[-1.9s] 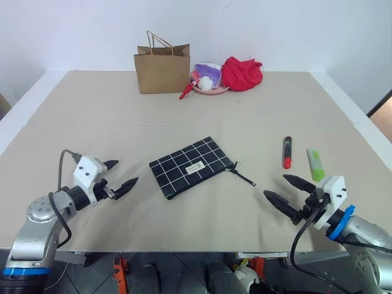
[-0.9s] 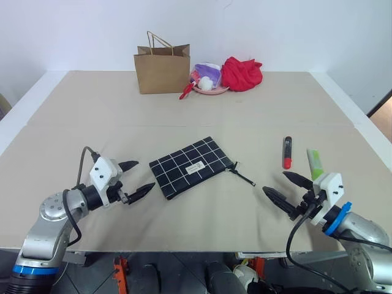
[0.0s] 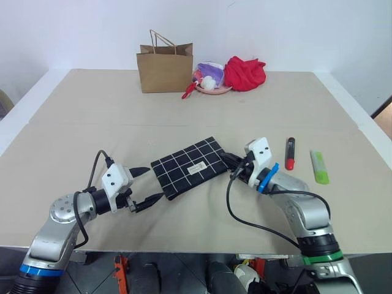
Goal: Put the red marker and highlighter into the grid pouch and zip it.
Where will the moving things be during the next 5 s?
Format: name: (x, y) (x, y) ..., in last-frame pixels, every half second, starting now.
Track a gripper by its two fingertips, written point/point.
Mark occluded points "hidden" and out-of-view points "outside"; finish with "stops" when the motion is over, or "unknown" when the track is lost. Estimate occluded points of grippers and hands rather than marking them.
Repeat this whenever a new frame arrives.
black grid pouch: (193, 167) (194, 167) (194, 167) (193, 167) (193, 165) (194, 164) (194, 163) (195, 162) (196, 161) (199, 163) (201, 165)
left gripper: (151, 168)/(165, 193) (151, 170)/(165, 195) (150, 171)/(161, 198) (163, 169)/(170, 198) (173, 164)/(177, 193) (168, 163)/(171, 191) (164, 161)/(165, 189) (173, 161)/(173, 183) (178, 172)/(177, 176) (182, 176)/(182, 179) (186, 179)/(185, 182)
right gripper: (222, 153)/(219, 154) (225, 156)/(222, 158) (225, 159)/(222, 160) (224, 158)/(222, 160) (223, 158)/(221, 160) (222, 159)/(220, 160) (222, 159)/(220, 161) (223, 159)/(221, 161) (226, 159)/(222, 161) (237, 154)/(228, 158) (249, 149)/(228, 159)

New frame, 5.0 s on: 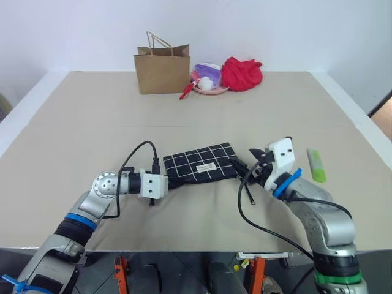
black grid pouch: (201, 165) (205, 160) (210, 159) (212, 160) (212, 160) (212, 158) (213, 157) (215, 156) stops
black marker with red cap: (287, 153) (290, 154) (292, 154) (292, 154) (292, 154) (292, 154) (292, 154) (292, 154) (292, 154) (290, 154) (269, 153)
left gripper: (186, 179)/(185, 182) (189, 174)/(190, 176) (192, 173)/(192, 175) (192, 174)/(193, 176) (195, 172)/(195, 174) (195, 170)/(196, 173) (196, 169)/(196, 172) (197, 168)/(197, 170) stops
right gripper: (249, 149)/(228, 159) (252, 159)/(231, 168) (248, 165)/(234, 171) (238, 168)/(233, 171) (225, 171)/(222, 173) (220, 172)/(215, 175) (247, 173)/(230, 179) (281, 159)/(260, 163) (297, 153)/(280, 155) (296, 158)/(286, 159) (278, 160)/(272, 164)

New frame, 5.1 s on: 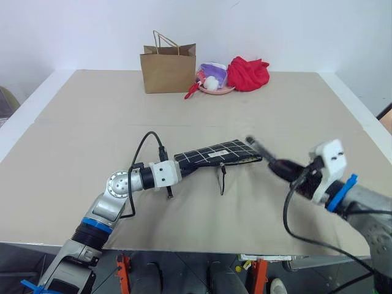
black marker with red cap: (263, 153) (252, 183) (257, 174) (254, 168) (249, 166) (241, 159) (243, 155) (245, 151) (244, 157) (236, 151) (235, 153)
green highlighter: hidden (322, 168) (322, 168) hidden (322, 168) hidden (322, 168) (319, 167) (310, 163) (280, 142) (249, 168)
right gripper: (274, 160)/(268, 165) (266, 187)/(261, 194) (270, 180)/(264, 187) (268, 175)/(262, 181) (260, 170)/(251, 178) (288, 165)/(267, 173) (322, 167)/(297, 171) (325, 170)/(305, 171) (318, 171)/(304, 172) (289, 151)/(280, 156) (266, 174)/(258, 185)

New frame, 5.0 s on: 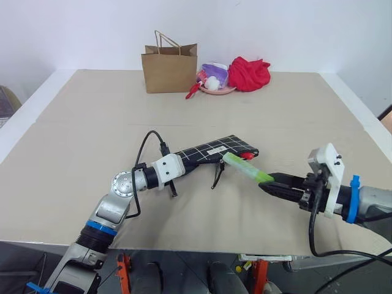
black marker with red cap: (235, 153) (233, 151) (233, 153) (234, 153) (236, 151) (239, 155) (243, 155) stops
green highlighter: (249, 168) (251, 170) (252, 169) (254, 170) (254, 166) (246, 164) (233, 158) stops
left gripper: (198, 163)/(199, 165) (198, 163)/(199, 165) (198, 164)/(200, 167) (199, 164)/(200, 167) (200, 164)/(202, 167) (204, 169)/(205, 171) stops
right gripper: (266, 174)/(258, 185) (268, 175)/(260, 185) (267, 174)/(259, 183) (270, 175)/(262, 184) (271, 171)/(263, 181) (263, 168)/(255, 177) (257, 159)/(238, 175) (257, 164)/(254, 166) (256, 159)/(253, 162) (251, 157)/(248, 160) (266, 159)/(263, 161)

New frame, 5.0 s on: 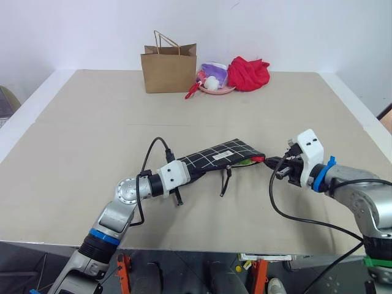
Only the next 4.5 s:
left gripper: (205, 170)/(206, 173) (205, 170)/(206, 173) (205, 170)/(206, 173) (206, 170)/(207, 172) (206, 169)/(207, 171) (206, 169)/(207, 171) (206, 169)/(207, 171) (206, 169)/(207, 171) (197, 161)/(204, 181) (186, 156)/(198, 181)
right gripper: (266, 159)/(263, 161) (262, 155)/(259, 158) (255, 155)/(251, 158) (247, 161)/(238, 169) (239, 167)/(224, 180) (244, 166)/(234, 174) (256, 165)/(250, 170) (271, 162)/(268, 165) (273, 170)/(262, 179) (272, 169)/(255, 183)

